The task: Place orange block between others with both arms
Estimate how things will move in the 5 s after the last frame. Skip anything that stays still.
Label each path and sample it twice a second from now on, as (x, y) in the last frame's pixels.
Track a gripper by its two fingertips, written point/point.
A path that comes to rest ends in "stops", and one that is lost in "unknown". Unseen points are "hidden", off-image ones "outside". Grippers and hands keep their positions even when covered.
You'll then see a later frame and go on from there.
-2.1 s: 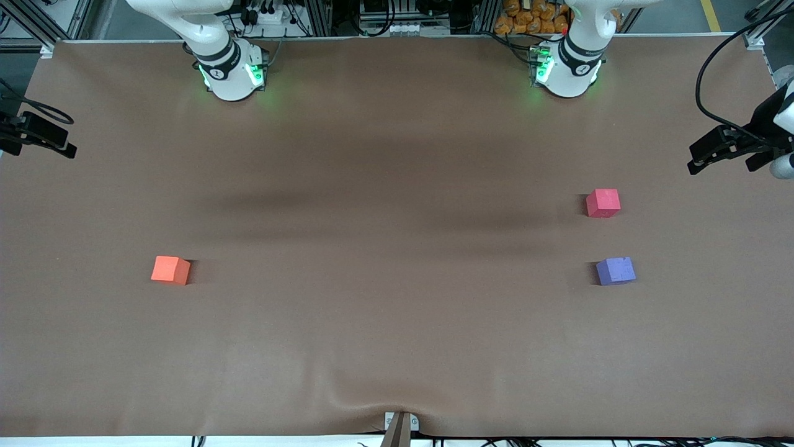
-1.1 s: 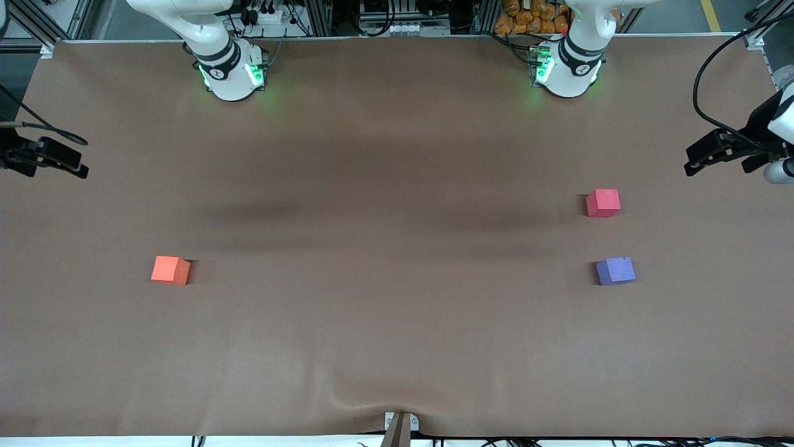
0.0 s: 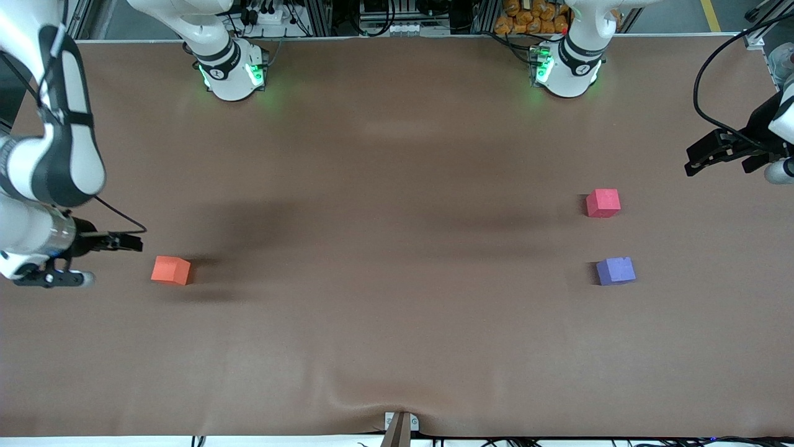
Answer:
orange block: (171, 269) (171, 269) (171, 269) (171, 269) (171, 269) (173, 271) (187, 275) (221, 271) (271, 260) (321, 249) (367, 235)
robot's left gripper: (689, 172)/(742, 169) (689, 173)/(742, 169) (689, 172)/(742, 169) (688, 172)/(741, 168) (688, 172)/(741, 168) (688, 172)/(741, 168) (688, 172)/(741, 168) (687, 173)/(739, 170) (684, 175)/(736, 171) (682, 176)/(734, 173) (674, 179)/(724, 176)
robot's right gripper: (100, 247)/(139, 248) (130, 268)/(165, 267) (143, 270)/(177, 269) (149, 271)/(182, 270) (155, 272)/(181, 271) (161, 274)/(181, 273) (171, 278)/(191, 274) (206, 275)/(226, 270) (261, 260)/(281, 256) (314, 242)/(336, 241) (356, 233)/(376, 233)

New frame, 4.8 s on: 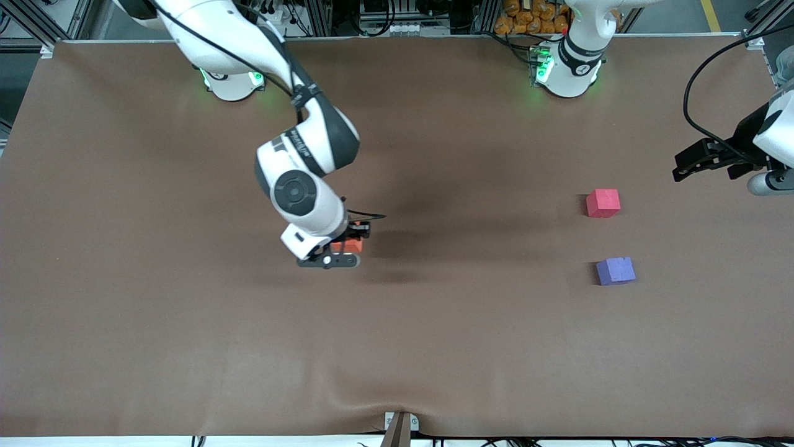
orange block: (347, 243) (384, 229) (403, 223) stops
robot's left gripper: (677, 178)/(728, 175) (673, 180)/(723, 177) (669, 182)/(719, 179) (669, 182)/(718, 180) (669, 182)/(718, 180) (671, 183)/(720, 180) (669, 182)/(718, 180) (630, 195)/(675, 195) (555, 203)/(600, 202) (486, 210)/(528, 208) (435, 214)/(473, 213)
robot's right gripper: (337, 237)/(358, 237) (373, 229)/(393, 228) (391, 224)/(410, 224) (393, 224)/(412, 224) (390, 227)/(416, 226) (384, 229)/(417, 229) (344, 235)/(380, 237) (296, 252)/(334, 251) (266, 262)/(305, 256) (233, 276)/(271, 266) (198, 284)/(237, 274)

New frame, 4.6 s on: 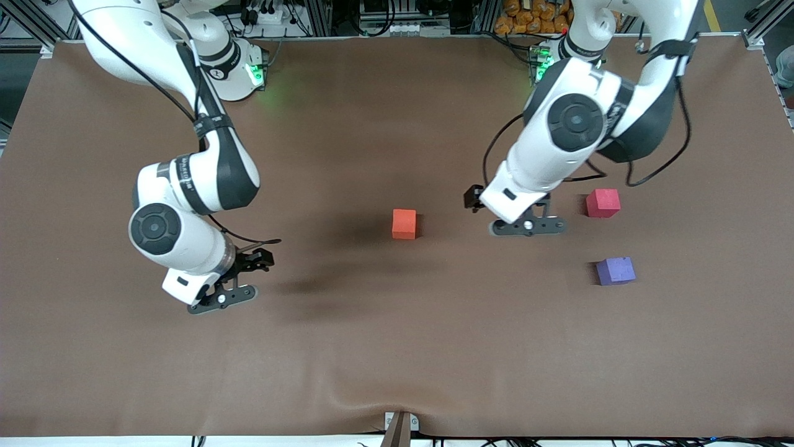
orange block: (404, 223) (404, 223) hidden hidden hidden (404, 223) (404, 223) (407, 225) (432, 236) (488, 250) (558, 249)
robot's left gripper: (477, 209)/(518, 207) (423, 216)/(460, 215) (396, 220)/(430, 222) (388, 221)/(422, 222) (384, 221)/(417, 223) (386, 222)/(418, 224) (388, 223)/(420, 225) (396, 223)/(415, 224) (415, 235)/(435, 235) (478, 251)/(498, 247) (551, 251)/(571, 247)
robot's right gripper: (227, 278)/(265, 268) (184, 284)/(224, 275) (120, 258)/(164, 252) (47, 215)/(95, 214) (21, 174)/(69, 178) (18, 160)/(66, 165) (5, 148)/(54, 154) (6, 147)/(55, 152) (8, 146)/(57, 151) (15, 149)/(65, 153) (5, 147)/(55, 152)

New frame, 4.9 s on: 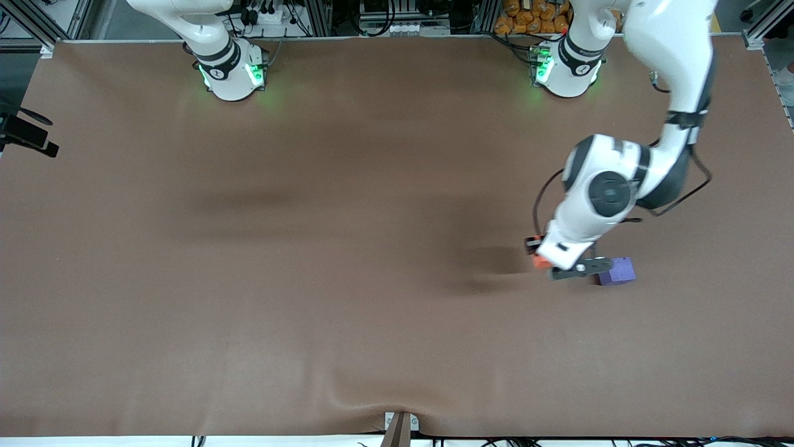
orange block: (547, 253) (602, 232) (619, 228) (615, 233) (612, 234) stops
robot's left gripper: (536, 253)/(557, 249) (597, 231)/(618, 229) (608, 225)/(628, 224) (607, 231)/(626, 230) (601, 235)/(619, 234) (598, 236)/(618, 236) (600, 242)/(633, 241) (629, 246)/(668, 245) (649, 257)/(694, 257) (667, 227)/(721, 228) (694, 180)/(753, 179)

